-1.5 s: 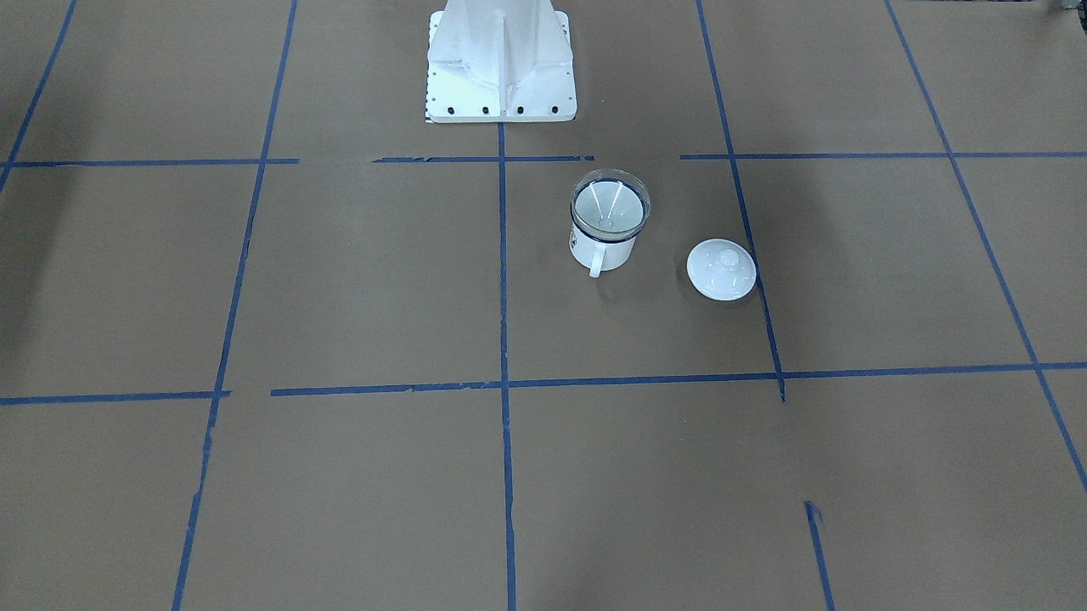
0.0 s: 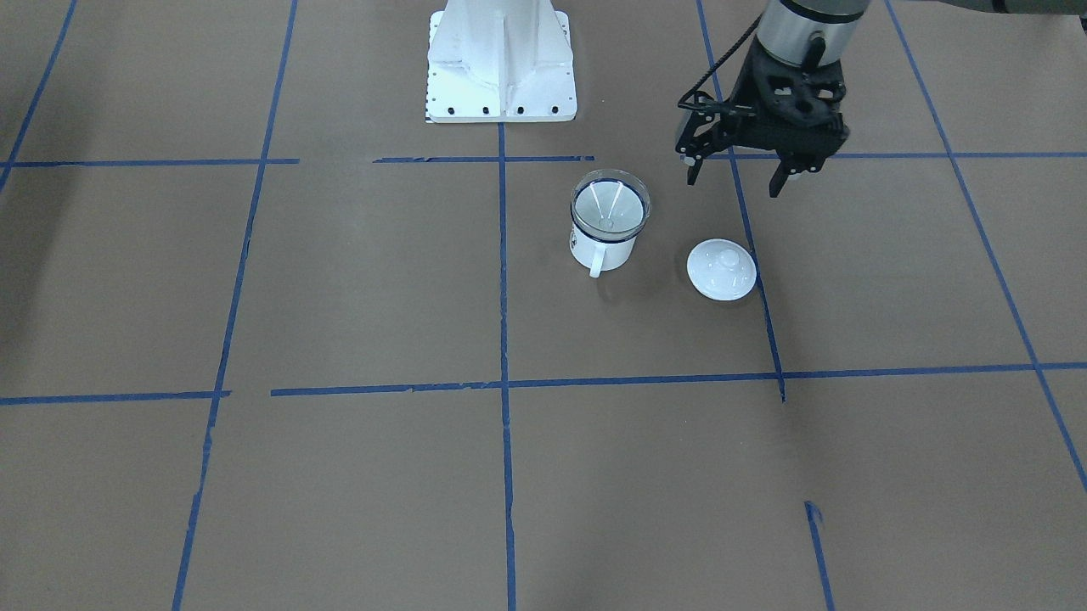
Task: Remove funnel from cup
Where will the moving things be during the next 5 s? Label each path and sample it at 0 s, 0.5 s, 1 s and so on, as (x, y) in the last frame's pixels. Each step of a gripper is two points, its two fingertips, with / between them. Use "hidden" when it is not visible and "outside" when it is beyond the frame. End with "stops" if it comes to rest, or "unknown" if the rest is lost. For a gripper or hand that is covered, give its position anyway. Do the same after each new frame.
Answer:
clear plastic funnel: (610, 209) (610, 209) (610, 209) (610, 209) (611, 210) (614, 211) (618, 199) (625, 172) (639, 218) (656, 291) (673, 363)
robot's left gripper: (769, 194)/(695, 182) (699, 175)/(630, 166) (640, 176)/(577, 172) (615, 197)/(562, 194) (602, 208)/(559, 206) (591, 211)/(572, 211) (580, 208)/(577, 208) (586, 174)/(583, 174) (613, 160)/(610, 160) (626, 243)/(623, 244) (656, 363)/(655, 364)

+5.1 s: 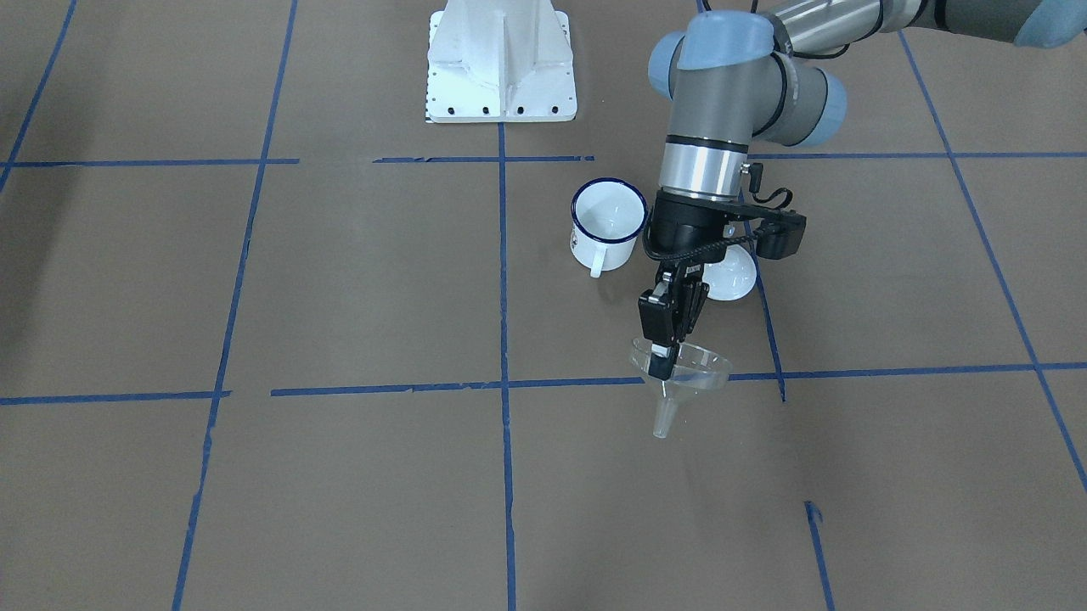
clear plastic funnel: (676, 375) (682, 403) (688, 430) (684, 428) stops
robot's left gripper: (663, 379)/(662, 380) (696, 436)/(696, 437) (685, 432)/(685, 433) (678, 425)/(677, 426) (681, 408)/(665, 422) (689, 365)/(657, 375) (704, 307)/(655, 315) (733, 278)/(675, 281) (766, 274)/(708, 276) (764, 275)/(711, 278) (752, 271)/(704, 273)

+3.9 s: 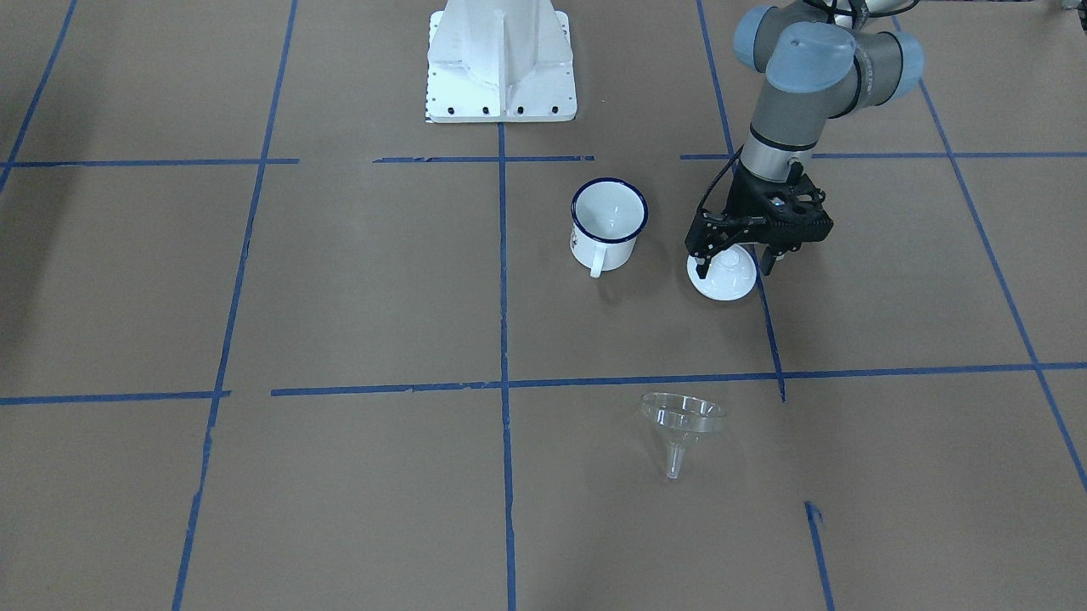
white round lid: (722, 268) (722, 268) (722, 268) (722, 268) (722, 268) (722, 268) (722, 268) (722, 268) (727, 263) (733, 257) (717, 238)
robot's left gripper: (763, 274)/(705, 276) (765, 275)/(711, 278) (754, 272)/(705, 274) (749, 268)/(709, 270) (751, 266)/(713, 268) (745, 261)/(709, 262) (744, 261)/(711, 262) (743, 261)/(713, 263) (739, 263)/(719, 264) (755, 244)/(733, 244) (748, 186)/(725, 187)

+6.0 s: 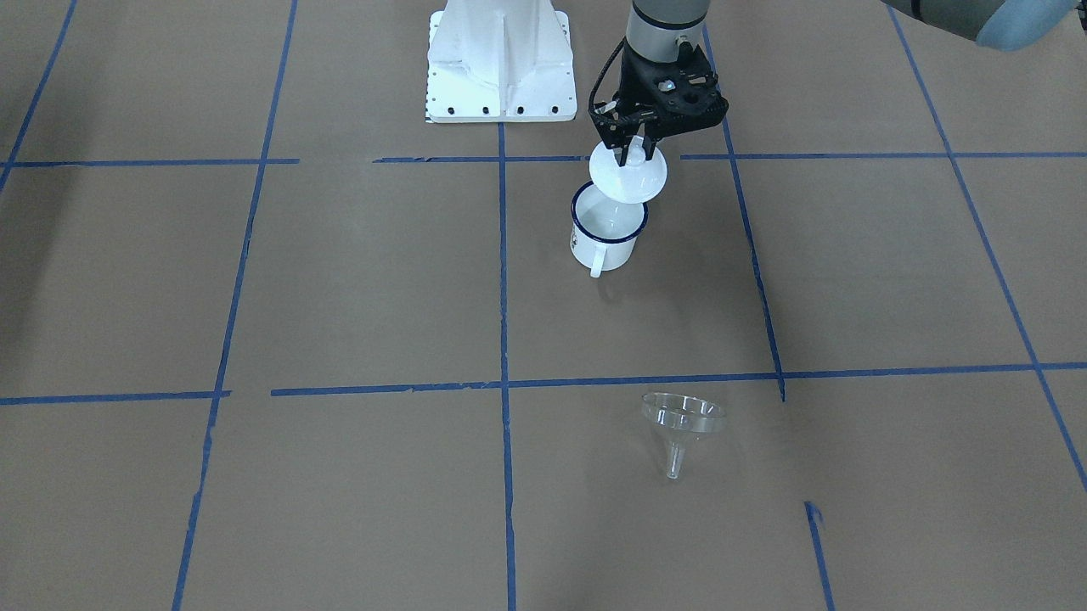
white round lid: (627, 170) (614, 186) (608, 194) (608, 196) (608, 198) stops
robot's left gripper: (647, 158)/(624, 163) (629, 175)/(606, 179) (625, 185)/(603, 189) (627, 186)/(605, 190) (625, 190)/(603, 195) (624, 194)/(602, 198) (625, 194)/(604, 199) (626, 195)/(604, 199) (627, 195)/(604, 200) (645, 187)/(588, 199) (653, 187)/(592, 194)

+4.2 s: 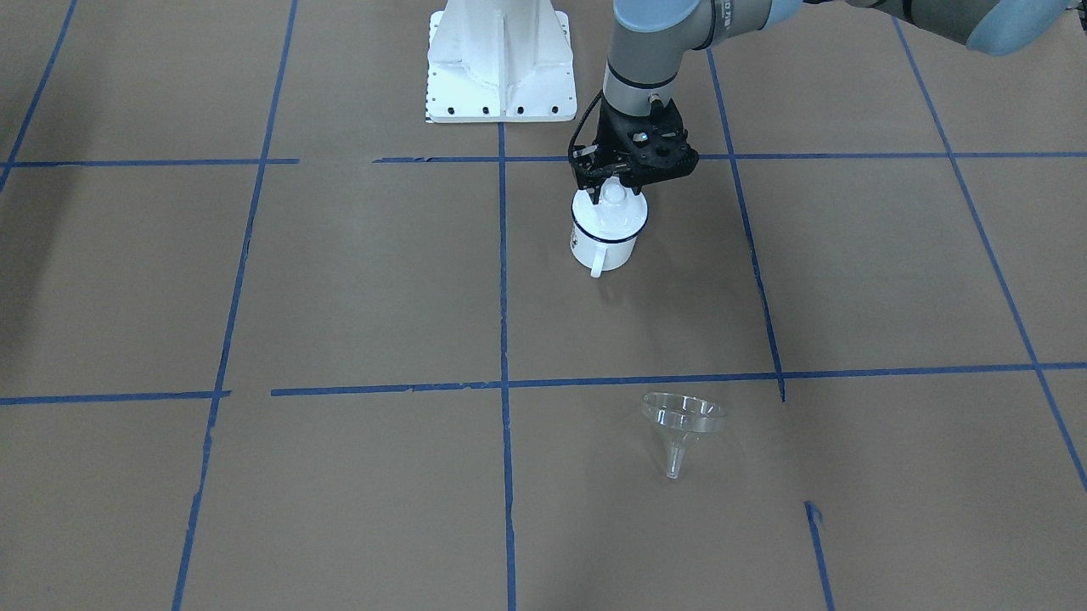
robot's left gripper: (630, 195)/(602, 200) (646, 186)/(587, 198) (676, 196)/(611, 199) (803, 260)/(728, 251) (993, 302)/(919, 285) outside/(1085, 261) outside outside outside stops

